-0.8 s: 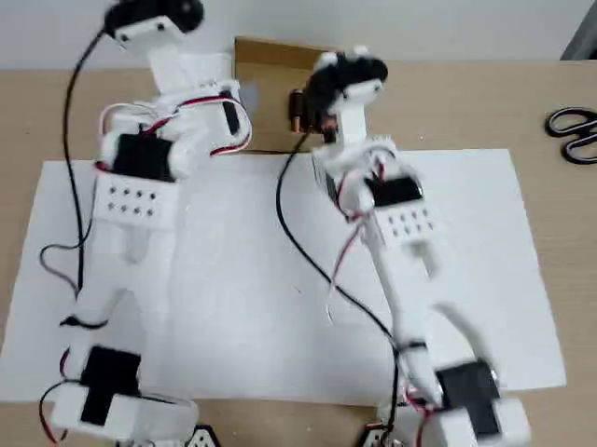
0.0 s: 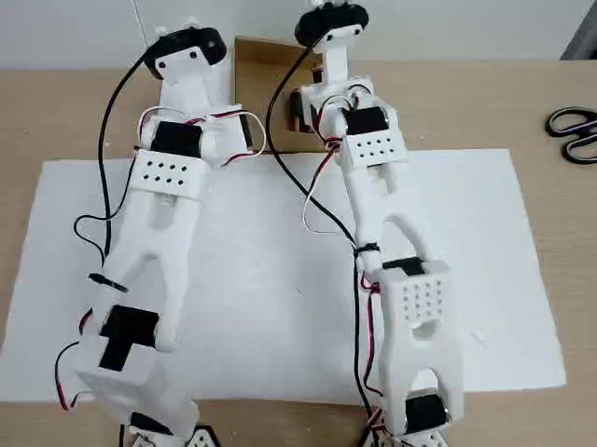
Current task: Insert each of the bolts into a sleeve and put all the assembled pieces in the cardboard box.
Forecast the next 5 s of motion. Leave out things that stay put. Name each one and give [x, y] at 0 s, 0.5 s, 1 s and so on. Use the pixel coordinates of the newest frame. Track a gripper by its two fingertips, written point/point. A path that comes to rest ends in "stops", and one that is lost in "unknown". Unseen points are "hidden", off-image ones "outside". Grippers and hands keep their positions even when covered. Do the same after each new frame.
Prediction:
assembled bolt and black sleeve: [317, 86] hidden hidden hidden hidden hidden hidden hidden [309, 108] stops
left gripper: [229, 110]/[241, 108] [236, 117]/[248, 115] [235, 118]/[247, 116] [231, 119]/[243, 116] [229, 122]/[242, 119] [218, 121]/[231, 118] [201, 126]/[215, 121] [168, 152]/[182, 146] [152, 188]/[167, 182] [143, 209]/[155, 203] [138, 228]/[149, 223]
right gripper: [310, 92]/[326, 89] [304, 101]/[319, 98] [301, 105]/[316, 102] [299, 106]/[316, 103] [298, 107]/[318, 103] [298, 103]/[320, 100] [299, 99]/[323, 95] [312, 91]/[336, 88] [343, 87]/[368, 83] [404, 102]/[433, 97] [449, 127]/[479, 122]

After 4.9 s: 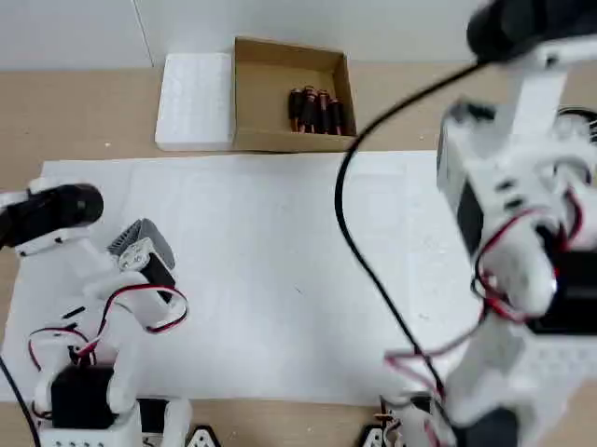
left gripper: [135, 225]/[146, 220] [150, 240]/[161, 235] [164, 255]/[175, 250] [170, 262]/[181, 258] [169, 265]/[180, 261] stops
right gripper: [453, 114]/[485, 108] [432, 181]/[456, 176] [410, 249]/[427, 245] [400, 278]/[414, 274] [399, 282]/[412, 278] [398, 285]/[410, 282] stops

